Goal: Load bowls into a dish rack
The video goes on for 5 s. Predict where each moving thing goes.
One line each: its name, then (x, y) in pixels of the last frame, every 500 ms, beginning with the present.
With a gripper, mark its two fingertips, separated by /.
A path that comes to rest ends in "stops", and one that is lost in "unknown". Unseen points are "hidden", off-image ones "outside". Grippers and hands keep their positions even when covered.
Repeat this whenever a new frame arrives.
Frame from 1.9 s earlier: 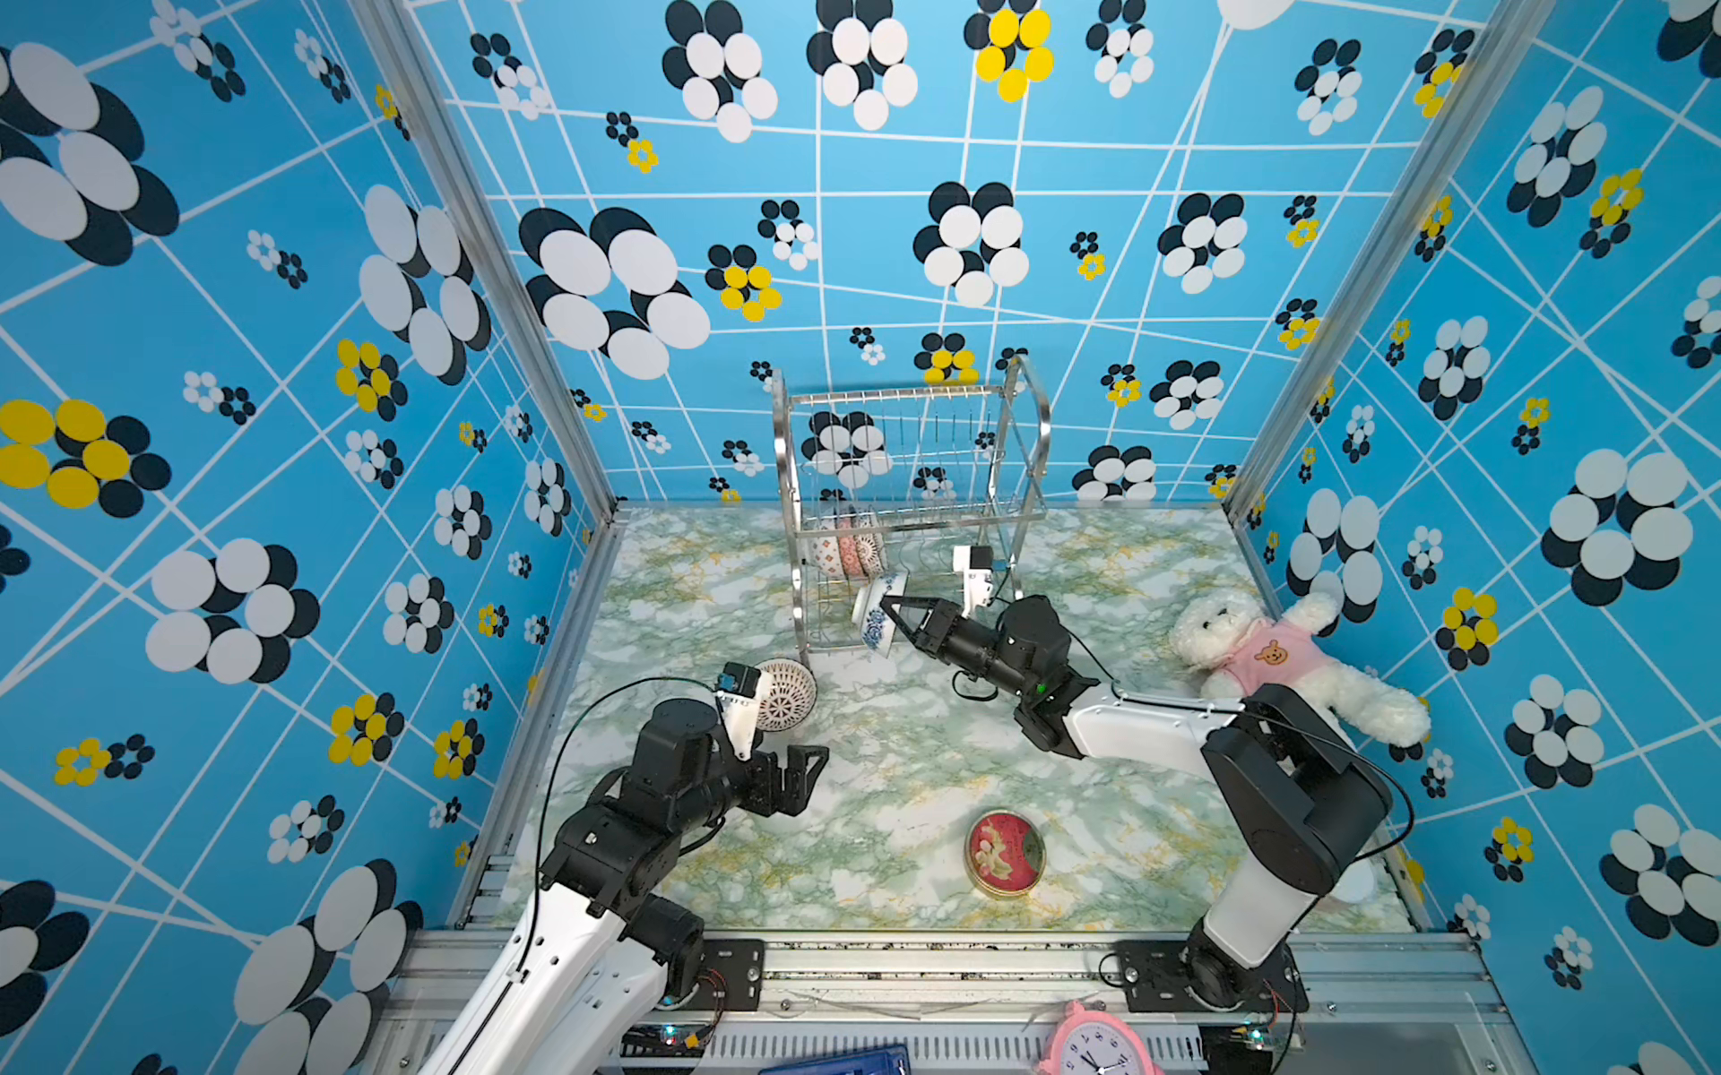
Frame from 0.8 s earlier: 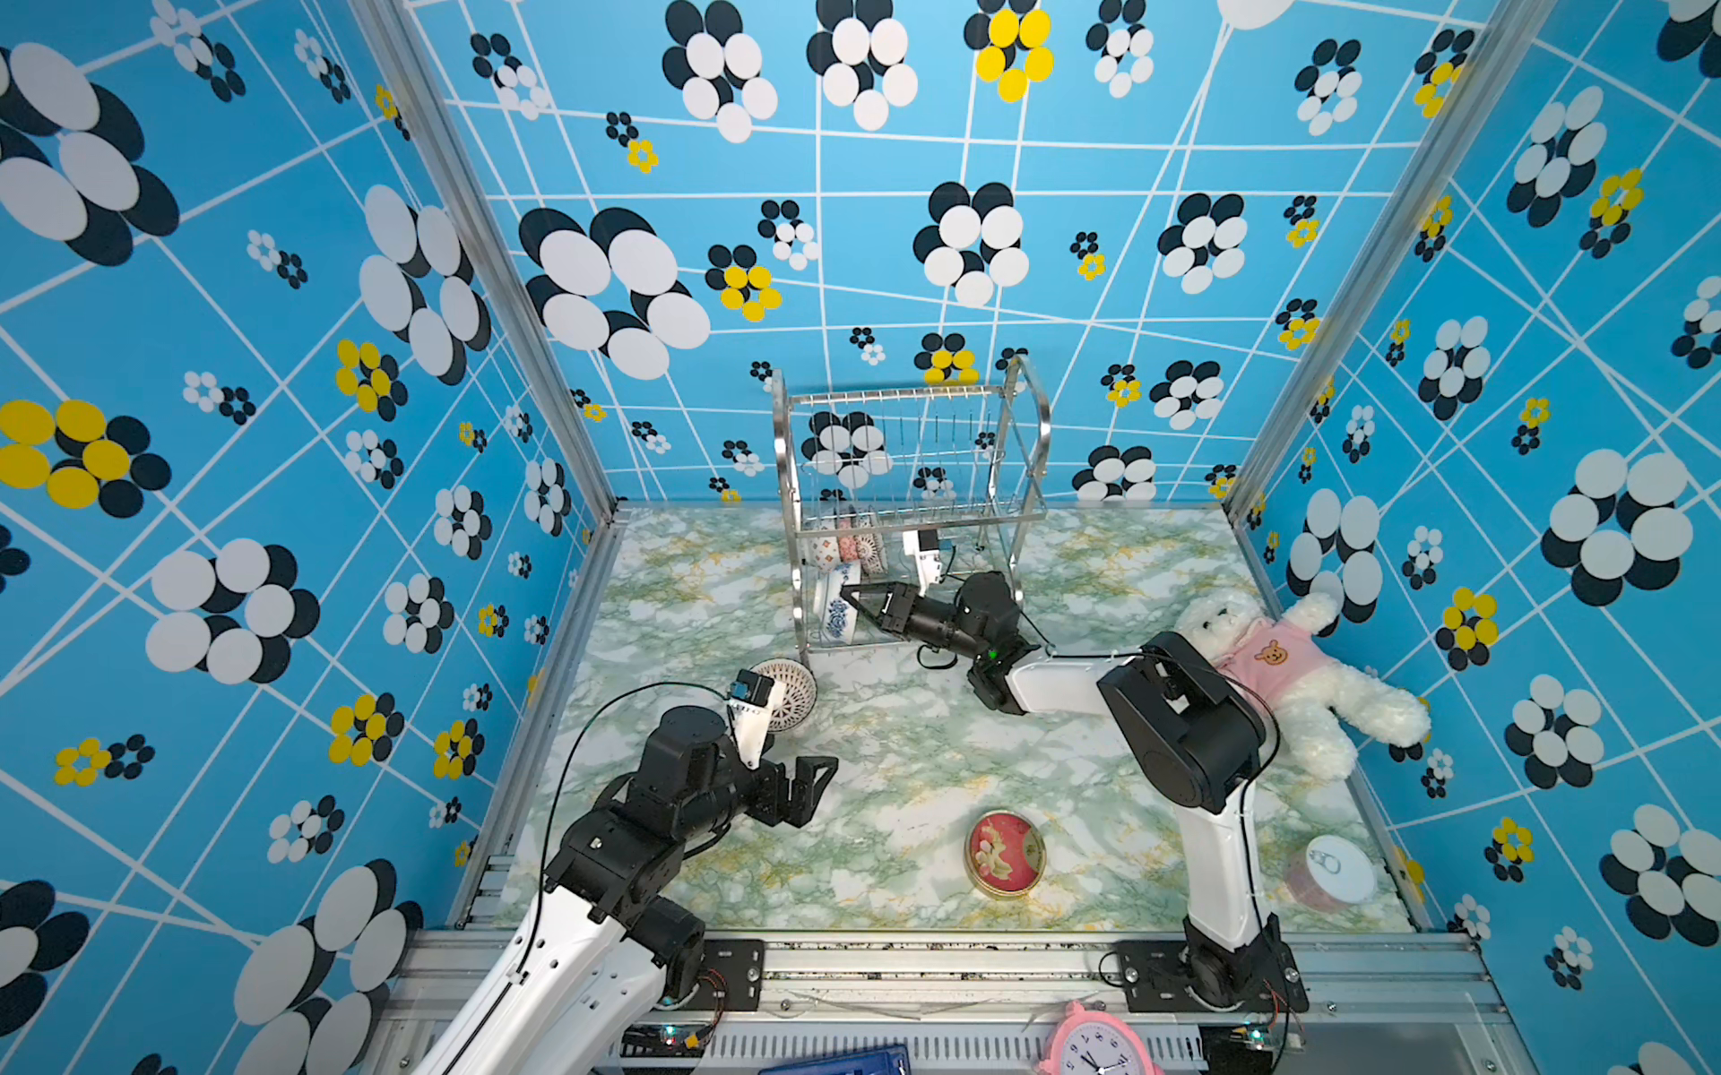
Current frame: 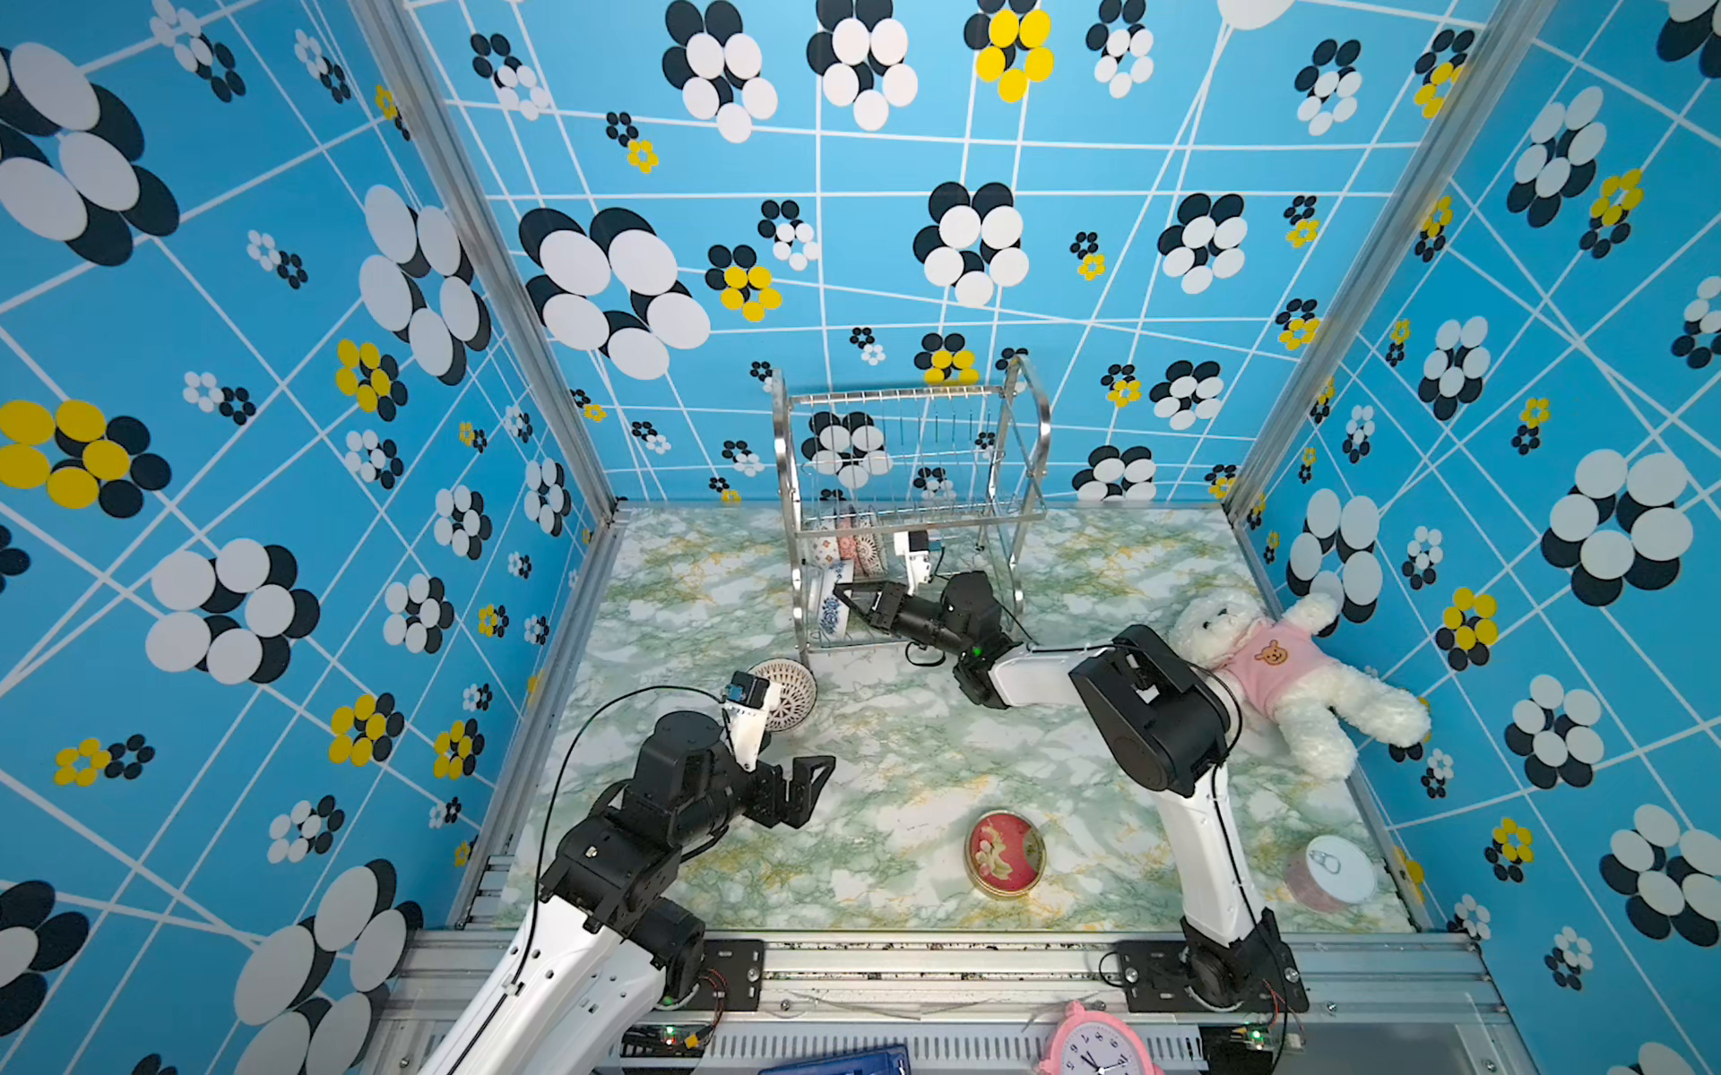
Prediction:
robot's left gripper: (775, 734)/(834, 759) (776, 735)/(835, 760) (776, 734)/(835, 761) (773, 732)/(832, 758) (761, 729)/(824, 750) (733, 730)/(801, 734) (709, 727)/(756, 710) (725, 710)/(760, 696) (733, 708)/(759, 696) (738, 711)/(753, 704) (748, 707)/(750, 706)
robot's right gripper: (835, 587)/(836, 587) (833, 585)/(833, 586) (828, 592)/(830, 592) (825, 586)/(834, 588) (850, 593)/(862, 593) (855, 644)/(874, 637) (886, 684)/(907, 670) (903, 698)/(925, 685) stops

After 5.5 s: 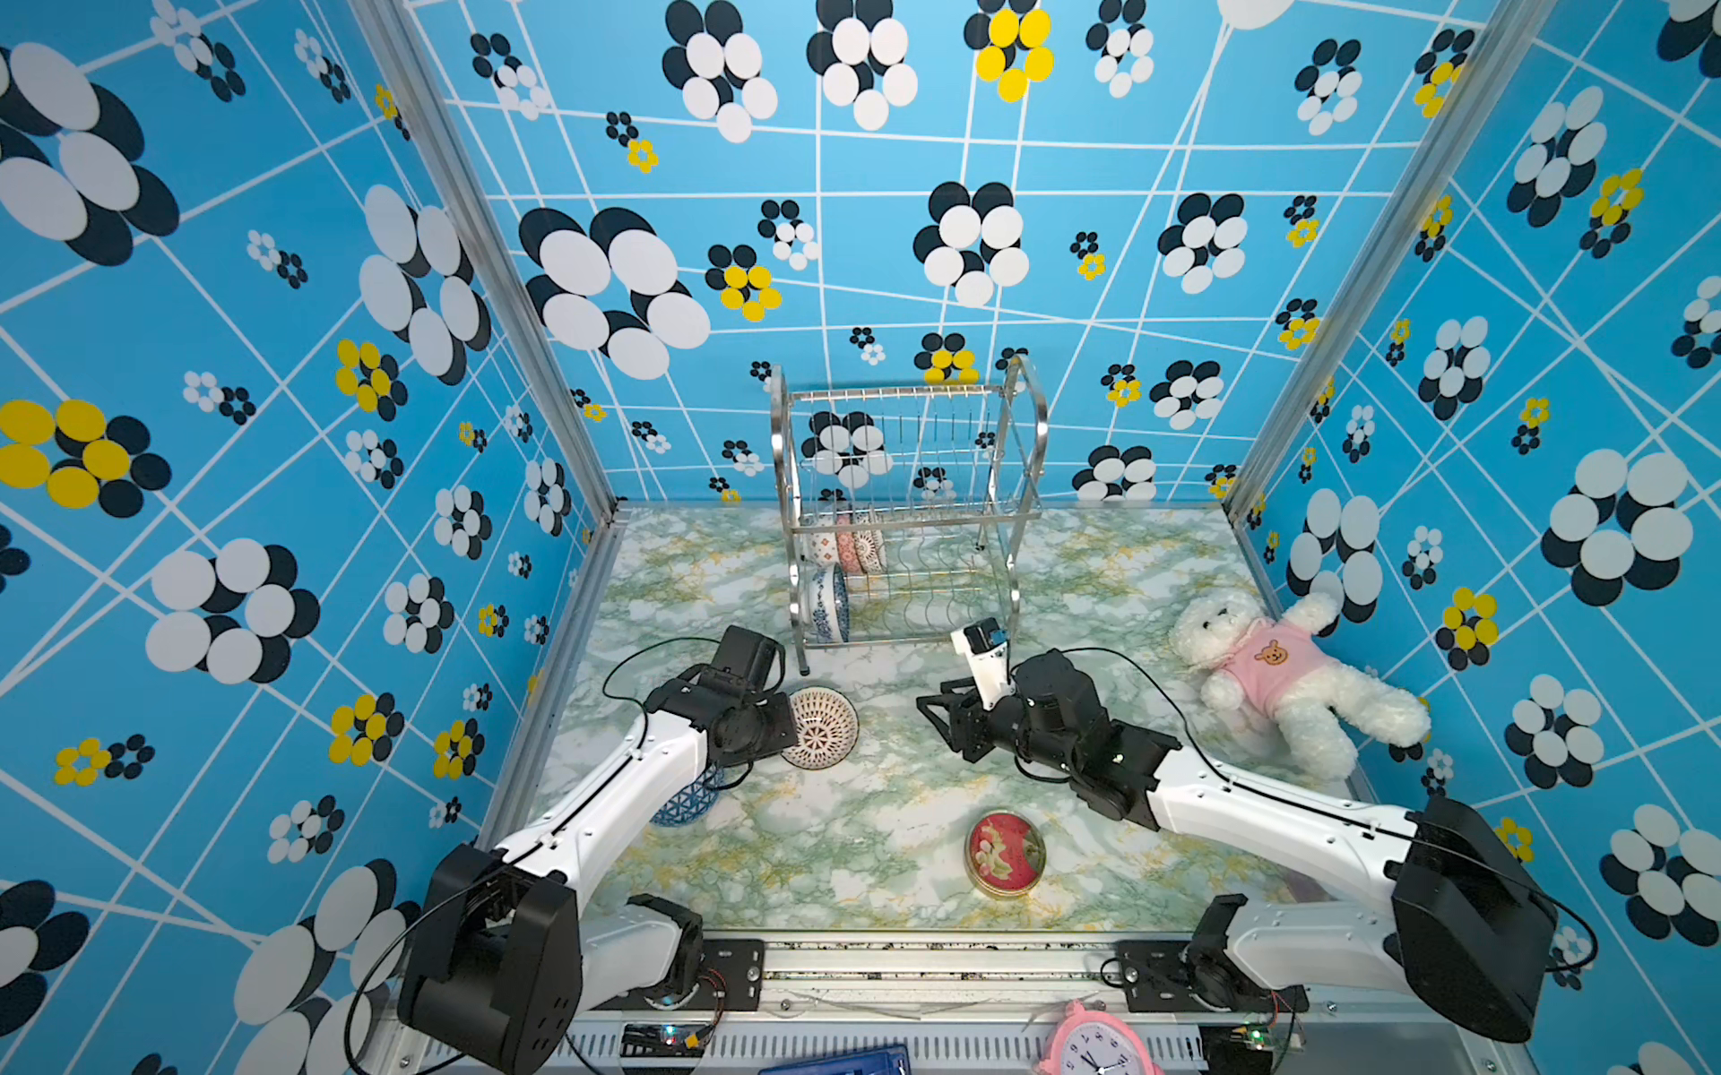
white bowl with brown lattice pattern: (815, 726) (861, 744) (900, 761) (898, 761) (898, 761) (898, 761) hidden hidden hidden hidden hidden
robot's left gripper: (780, 730)/(782, 729) (842, 759)/(845, 759) (863, 748)/(878, 747) (817, 731)/(863, 725) (747, 703)/(809, 685) (729, 696)/(790, 680) (673, 695)/(741, 674) (629, 709)/(701, 682) (650, 709)/(720, 685) (665, 706)/(734, 685) (692, 699)/(759, 686)
robot's right gripper: (919, 702)/(941, 688) (984, 682)/(1009, 674) (996, 696)/(1024, 687) (974, 711)/(1004, 693) (921, 778)/(946, 748) (884, 799)/(906, 767) (869, 805)/(888, 779) (869, 805)/(884, 785) (870, 800)/(877, 791) (873, 789)/(876, 786) (878, 788)/(881, 785)

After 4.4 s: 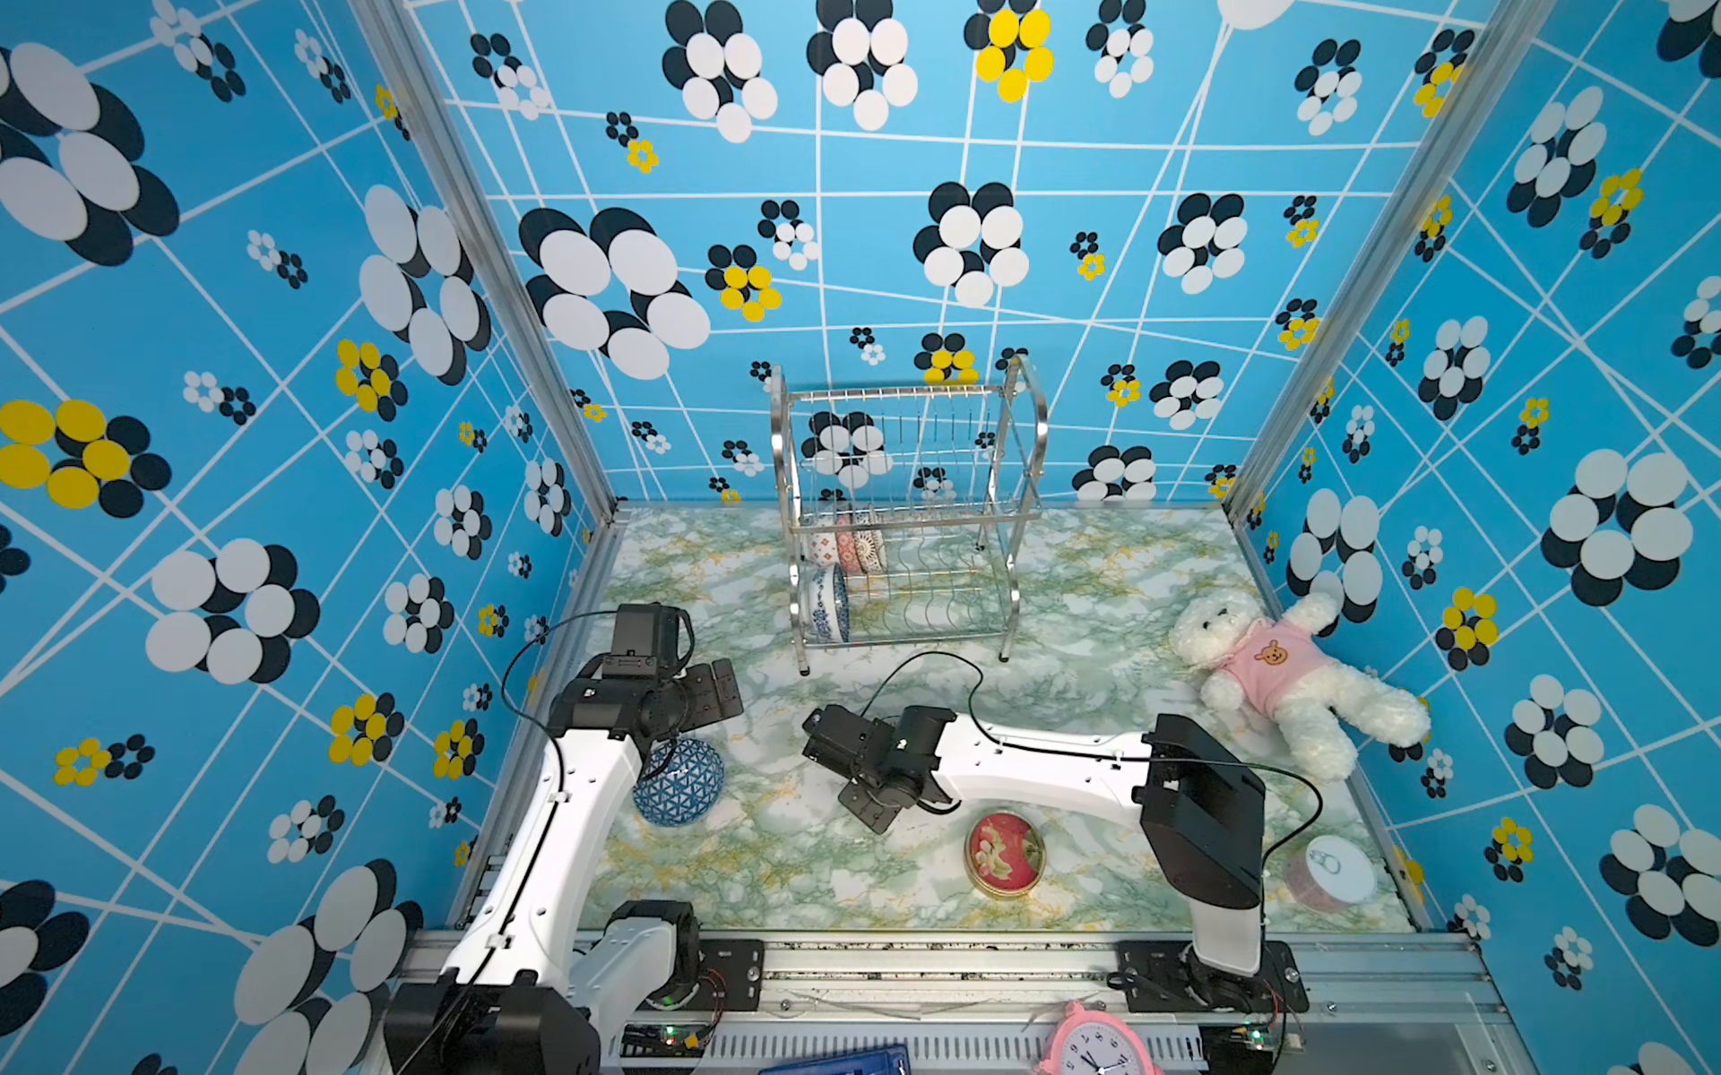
white bowl with brown lattice pattern: hidden hidden hidden (922, 718) (922, 696) (927, 666) (922, 643) (904, 634) (888, 623) (881, 609) (871, 601)
robot's left gripper: (661, 707)/(729, 685) (685, 699)/(753, 683) (716, 700)/(783, 698) (740, 701)/(804, 715) (764, 708)/(823, 733) stops
robot's right gripper: (872, 789)/(875, 786) (878, 789)/(880, 786) (875, 776)/(878, 773) (885, 746)/(888, 743) (899, 713)/(902, 710) (910, 686)/(913, 684) (905, 661)/(908, 660) (888, 653)/(890, 652) (879, 632)/(881, 632) (883, 604)/(884, 604) (873, 593)/(875, 594)

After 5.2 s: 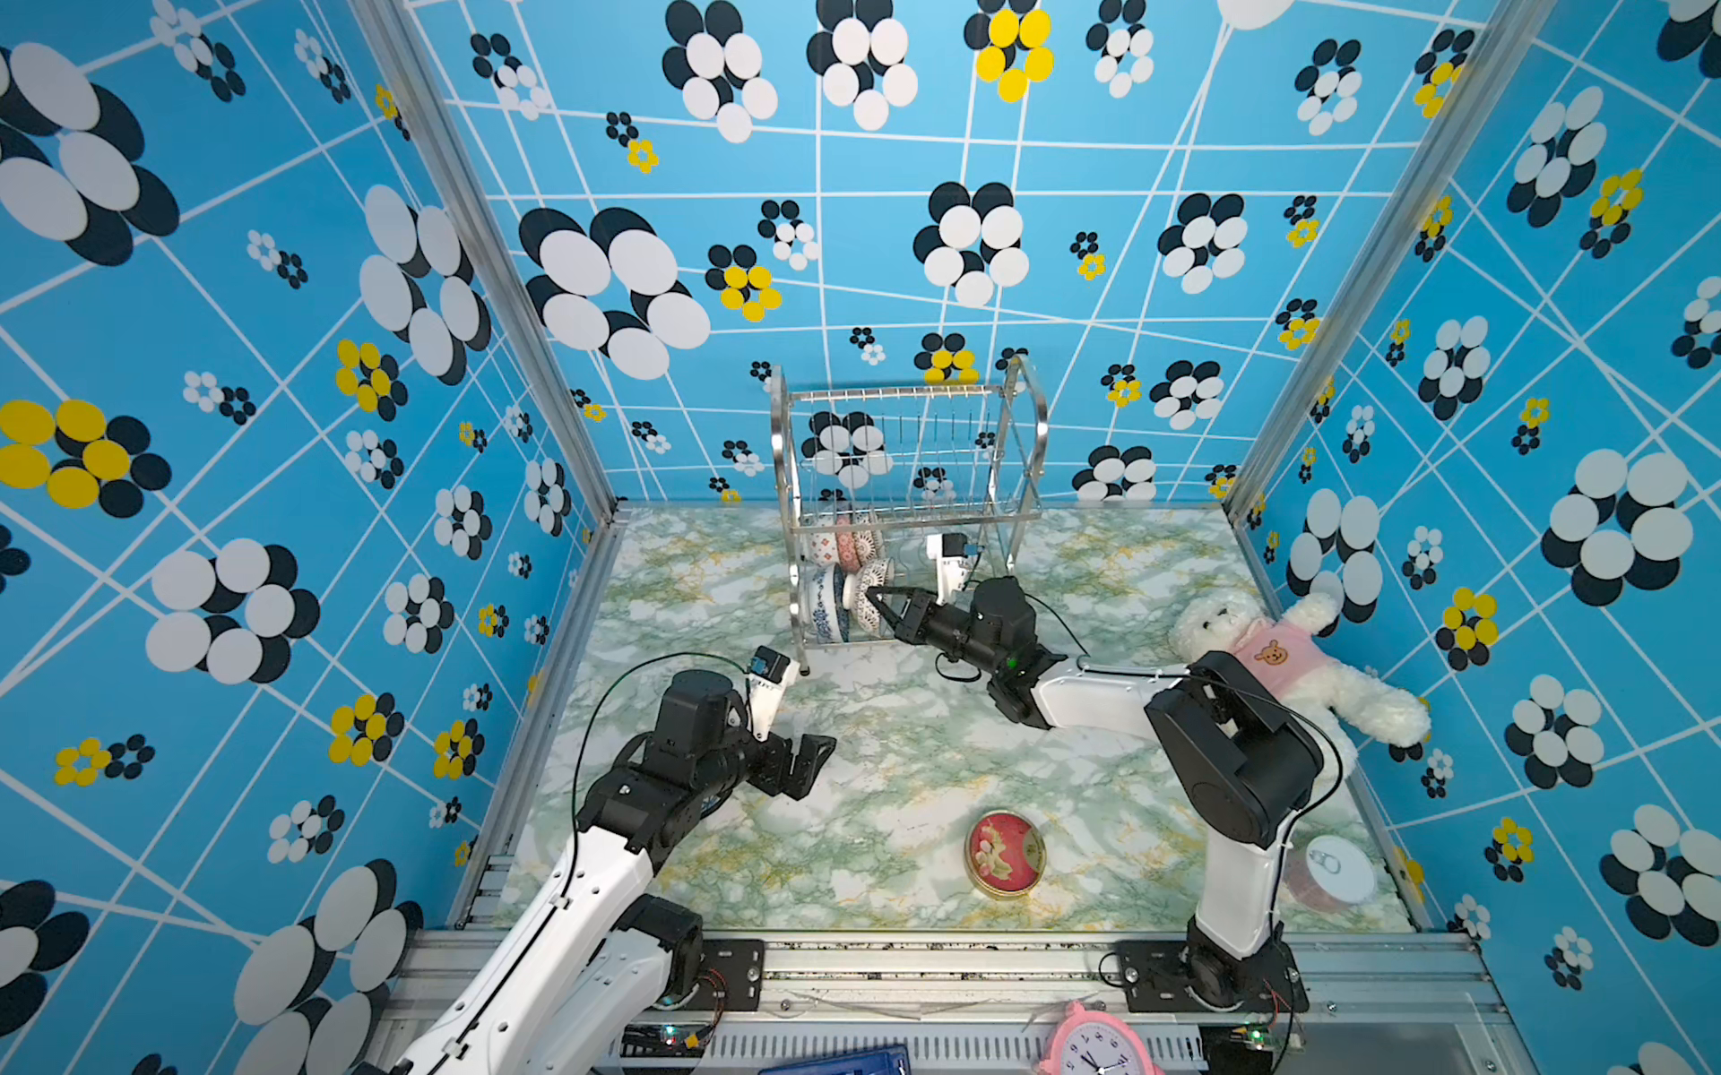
robot's left gripper: (778, 709)/(834, 739) (780, 709)/(836, 740) (781, 709)/(837, 740) (782, 709)/(838, 741) (783, 709)/(838, 741) (783, 710)/(839, 742) (783, 710)/(839, 742) (770, 705)/(829, 732) (744, 703)/(809, 721) (720, 720)/(778, 711) (705, 762)/(756, 743)
robot's right gripper: (868, 590)/(870, 591) (866, 589)/(868, 589) (862, 580)/(863, 581) (858, 590)/(859, 591) (852, 590)/(852, 590) (852, 593)/(852, 593) (850, 596)/(852, 597) (852, 585)/(858, 588) (878, 610)/(888, 610) (906, 661)/(918, 657) (928, 710)/(945, 701)

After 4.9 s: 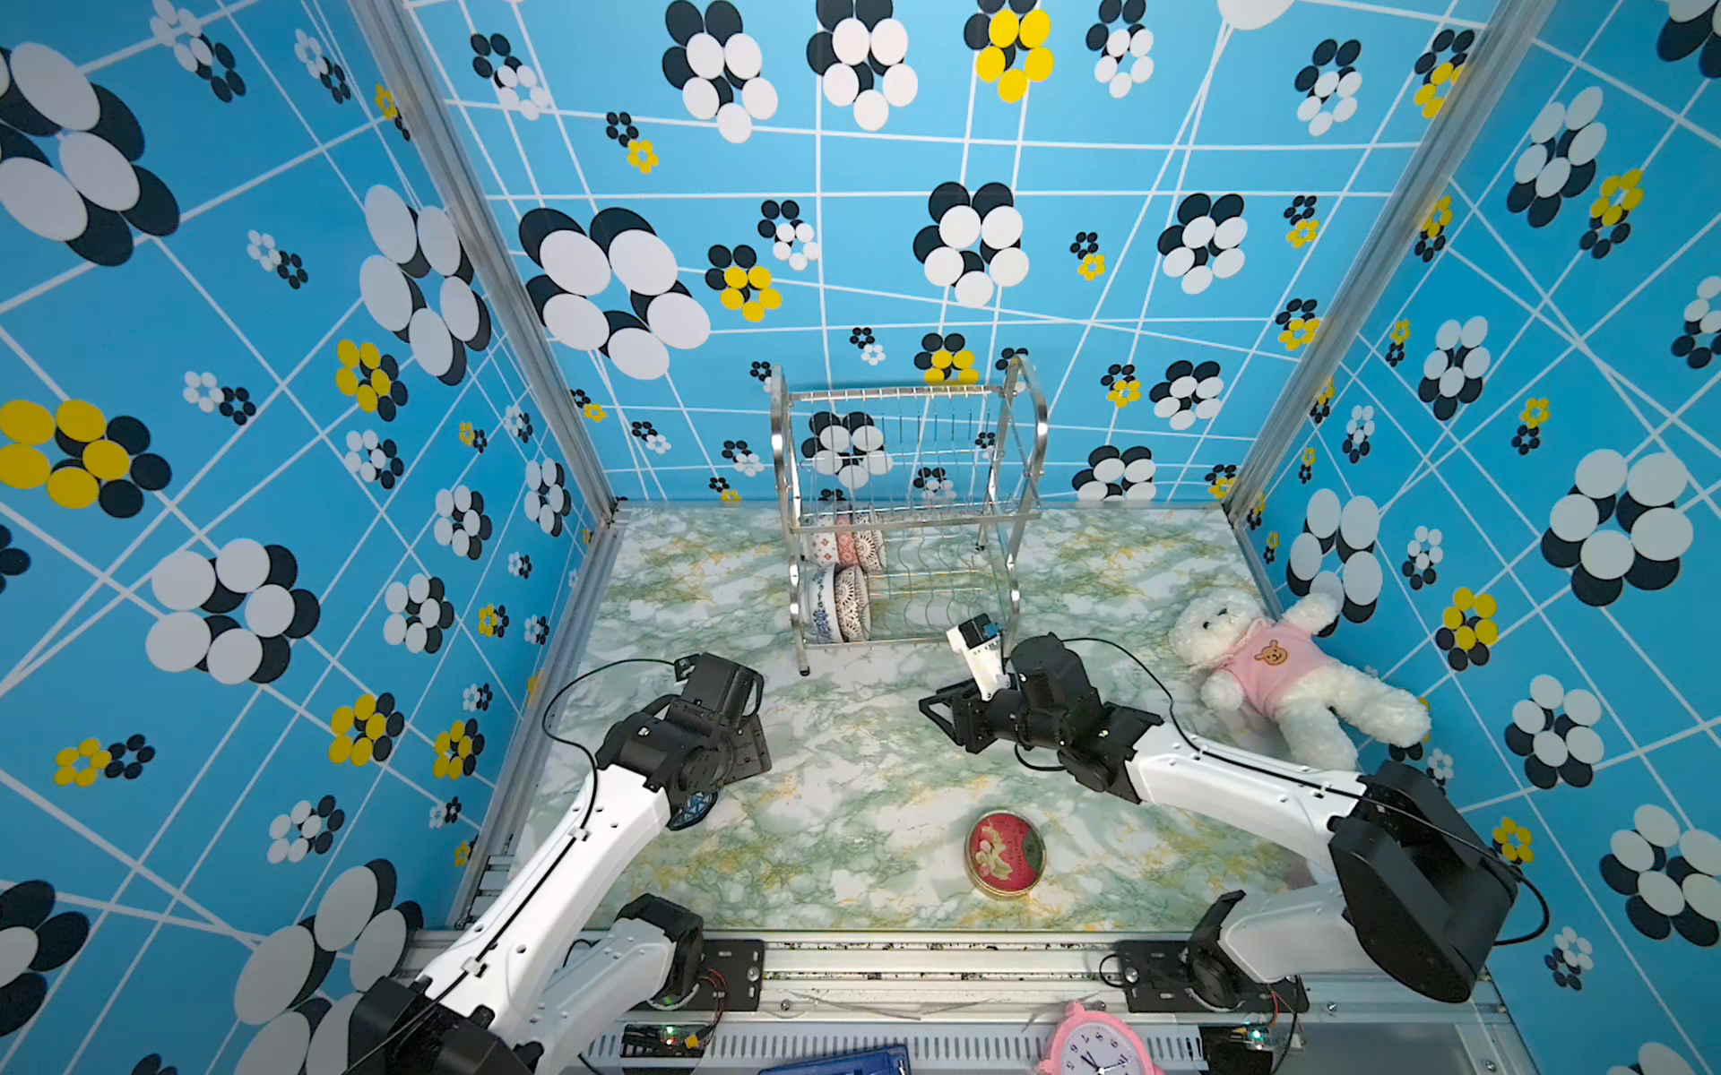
dark blue patterned bowl: (678, 779) hidden (678, 779) (690, 787) (771, 770) (864, 751) (882, 747) stops
robot's left gripper: (705, 760)/(757, 741) (708, 785)/(753, 765) (712, 798)/(745, 784) (739, 777)/(747, 775) (831, 764)/(835, 764) (925, 756)/(933, 758) (934, 736)/(979, 746) (937, 709)/(1001, 722) (923, 684)/(991, 701) (803, 694)/(867, 701) (715, 731)/(772, 705)
robot's right gripper: (921, 706)/(937, 696) (955, 701)/(975, 691) (971, 714)/(992, 704) (986, 721)/(1008, 711) (1014, 707)/(1040, 700) (1071, 689)/(1100, 688) (1088, 681)/(1121, 681) (1088, 679)/(1136, 678) (1079, 686)/(1151, 681) (1019, 685)/(1088, 671) (878, 746)/(935, 706)

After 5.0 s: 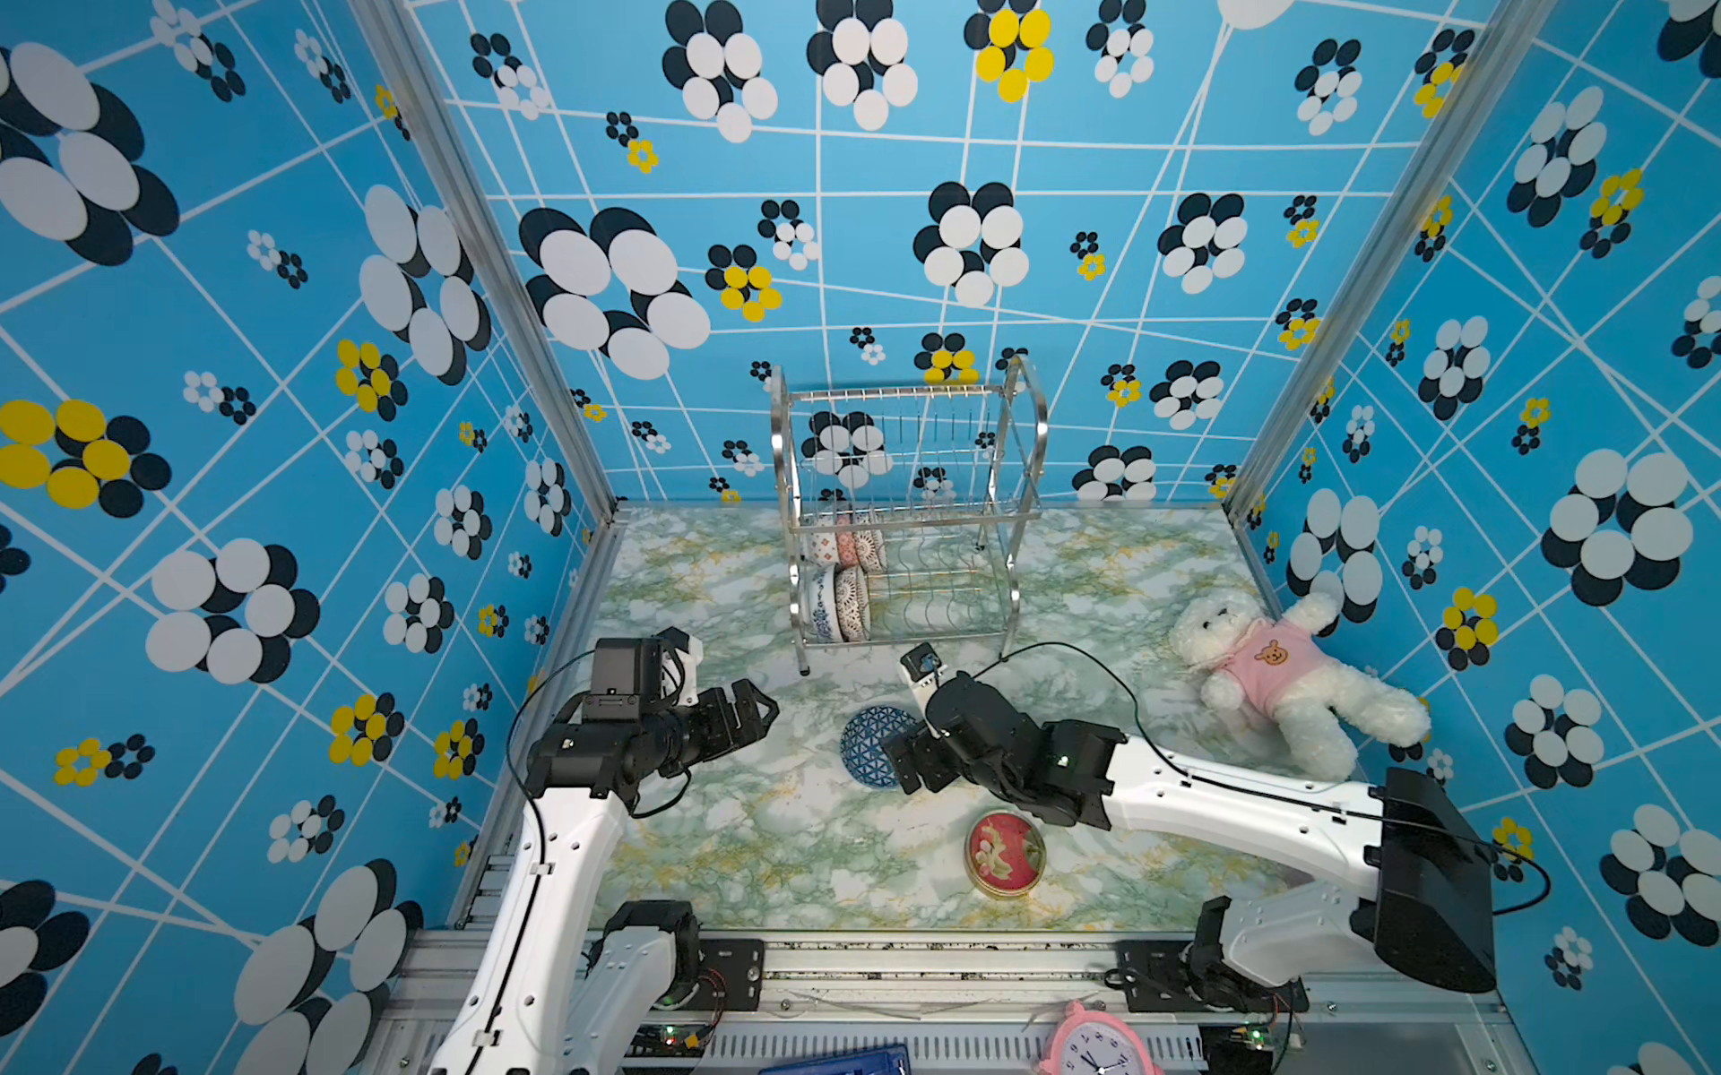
dark blue patterned bowl: (882, 747) hidden hidden hidden hidden hidden hidden hidden hidden hidden (928, 728)
robot's left gripper: (718, 729)/(775, 705) (691, 730)/(747, 697) (681, 730)/(738, 696) (690, 731)/(745, 697) (692, 731)/(747, 697) (693, 730)/(748, 696) (695, 729)/(751, 697) (701, 727)/(755, 696) (715, 725)/(768, 698) (730, 723)/(783, 706) (754, 726)/(809, 722)
robot's right gripper: (883, 742)/(941, 702) (835, 763)/(887, 725) (850, 774)/(889, 745) (842, 794)/(866, 770) (855, 795)/(868, 779) (860, 787)/(870, 773) (865, 785)/(871, 776) (865, 779)/(868, 775) (869, 789)/(871, 786) (881, 784)/(883, 781) (902, 749)/(904, 748)

